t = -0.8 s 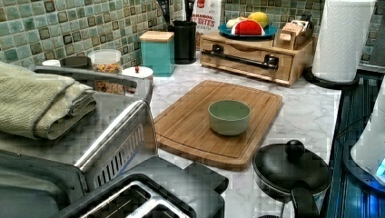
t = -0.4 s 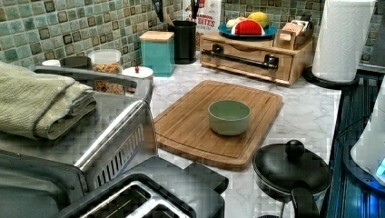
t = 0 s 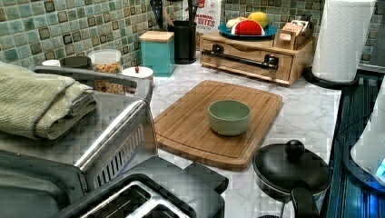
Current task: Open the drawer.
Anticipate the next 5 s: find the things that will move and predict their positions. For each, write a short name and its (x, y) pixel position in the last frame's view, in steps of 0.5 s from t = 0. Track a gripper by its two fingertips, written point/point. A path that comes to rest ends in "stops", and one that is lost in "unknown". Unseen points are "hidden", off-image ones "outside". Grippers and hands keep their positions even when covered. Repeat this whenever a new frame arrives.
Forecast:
black robot gripper: (161, 28)/(191, 25) (178, 34)/(203, 31) (195, 40)/(214, 36) (207, 44)/(225, 36) (215, 54)/(230, 45) (216, 58)/(230, 49) (220, 64)/(234, 54) (214, 64)/(229, 56) (219, 72)/(234, 63) (219, 76)/(234, 66) (215, 77)/(233, 68)

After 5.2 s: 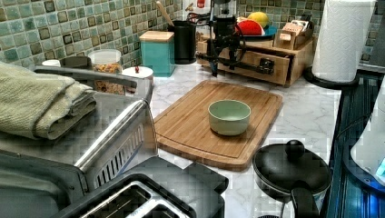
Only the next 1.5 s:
wooden drawer with black handle: (251, 57) (242, 62) (235, 67) (231, 69)
black robot gripper: (214, 77)/(232, 68) (201, 86)/(221, 76) (189, 91)/(211, 82) (184, 93)/(206, 84)

